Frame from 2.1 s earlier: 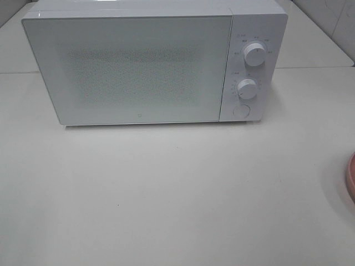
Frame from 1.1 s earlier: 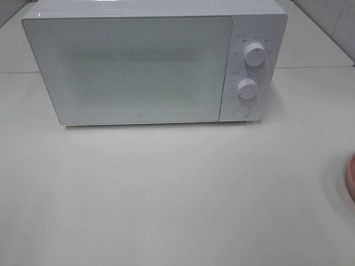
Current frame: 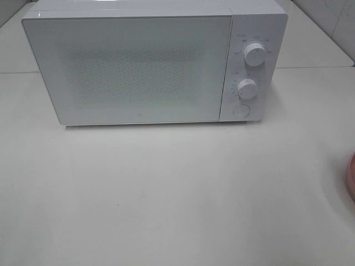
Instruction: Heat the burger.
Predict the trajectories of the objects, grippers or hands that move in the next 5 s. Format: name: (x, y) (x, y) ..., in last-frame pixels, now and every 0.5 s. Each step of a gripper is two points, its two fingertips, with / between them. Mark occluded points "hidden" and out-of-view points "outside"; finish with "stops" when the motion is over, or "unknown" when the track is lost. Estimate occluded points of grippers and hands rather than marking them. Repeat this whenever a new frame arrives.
black gripper: outside (334, 79)/(336, 74) (294, 81)/(296, 78) (273, 92)/(275, 88) (251, 103)/(253, 99) (241, 106)/(243, 102) (248, 96)/(250, 92) (254, 92)/(255, 89) (253, 102)/(254, 99) (249, 114)/(250, 111) (244, 115)/(244, 111)

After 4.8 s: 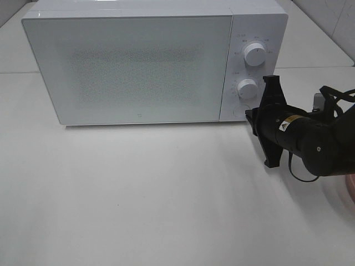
white microwave door: (133, 71) (133, 71) (133, 71) (133, 71) (132, 78) (109, 106) (87, 123) (83, 125) stops
black gripper: (246, 115)/(246, 111) (241, 114)/(241, 111) (238, 113)/(238, 110) (238, 111)/(239, 108) (236, 112)/(237, 108) (238, 112)/(238, 108) (248, 110)/(248, 107) (251, 126)/(252, 123) (257, 134)/(260, 131) (285, 141)/(288, 137) outside

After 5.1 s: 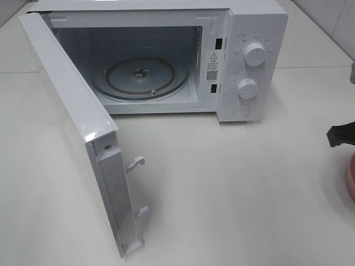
black gripper: outside (349, 173)/(354, 163) (346, 181)/(354, 169) (331, 194)/(354, 176) (327, 203)/(353, 186) (339, 198)/(352, 188) (352, 196)/(354, 192) (353, 184)/(354, 181) (352, 177)/(354, 173) (350, 171)/(353, 167) (345, 168)/(348, 164)

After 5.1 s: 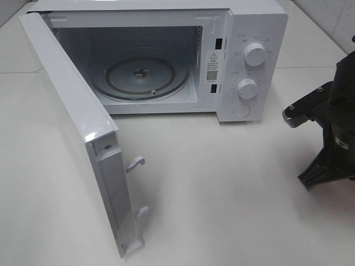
pink plate: hidden hidden (345, 131) (347, 146) (341, 151) (322, 142) (295, 140) (258, 138) (227, 145) (218, 147) (212, 138)
burger: hidden hidden hidden (352, 124) (345, 123) (318, 114) (286, 111) (242, 108) (208, 116) (198, 119) (194, 110)
black gripper: (344, 168)/(347, 163) (337, 169)/(340, 164) (341, 168)/(343, 163) (351, 183)/(353, 177) (348, 190)/(351, 185) (333, 181)/(334, 175) (318, 177)/(319, 171) (290, 172)/(290, 167) (266, 178)/(267, 173) (260, 178)/(261, 173) (256, 167)/(256, 161)

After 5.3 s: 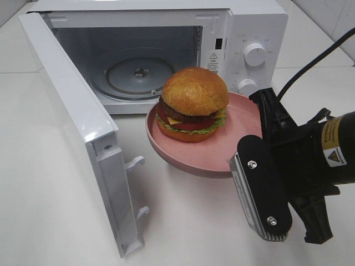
pink plate: (209, 133) (201, 125) (182, 110) (163, 106) (156, 100) (145, 96) (136, 90) (137, 87) (136, 80) (135, 74) (140, 68)
burger: (192, 105) (185, 94) (169, 81) (151, 80) (145, 76) (135, 74) (128, 71) (129, 67) (127, 61) (126, 56) (132, 52)
black gripper: (253, 160)/(254, 155) (243, 152)/(244, 146) (221, 136)/(221, 130) (198, 129)/(199, 124) (188, 122)/(189, 117) (175, 116)/(175, 112) (163, 108)/(163, 104) (162, 103)/(163, 98) (157, 95)/(158, 91) (154, 88)/(154, 84) (155, 81)/(156, 77)

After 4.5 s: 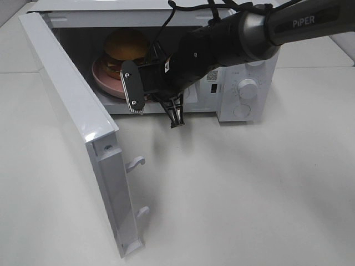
pink plate: (135, 74) (140, 68) stops
black gripper: (154, 88)/(154, 84) (155, 81)/(156, 77) (156, 89)/(156, 74) (168, 107)/(169, 72) (191, 126)/(195, 89) (210, 132)/(229, 105) (250, 162)/(275, 139) (291, 182)/(322, 160) outside outside outside

